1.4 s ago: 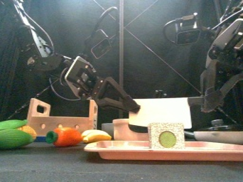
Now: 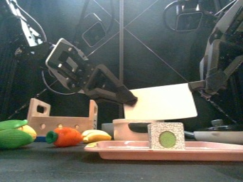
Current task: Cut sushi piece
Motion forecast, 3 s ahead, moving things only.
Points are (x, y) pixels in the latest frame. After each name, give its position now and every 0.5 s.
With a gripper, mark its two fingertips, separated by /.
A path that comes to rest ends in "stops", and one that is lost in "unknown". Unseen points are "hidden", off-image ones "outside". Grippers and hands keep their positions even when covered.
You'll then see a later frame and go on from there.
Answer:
toy cleaver with black handle: (162, 103) (162, 108) (161, 114) (161, 119) (155, 130) (153, 130) (154, 106)
left gripper: (137, 100)/(135, 102) (137, 105)/(135, 107) (137, 110)/(134, 113) (137, 115)/(134, 118) (133, 120)/(131, 122) (129, 123)/(127, 126) (130, 100)/(128, 103)
right gripper: (208, 93)/(202, 90) (208, 100)/(203, 97) (208, 107)/(204, 104) (208, 115)/(205, 111) (213, 134)/(208, 130) (210, 131)/(204, 128) (207, 106)/(201, 102)

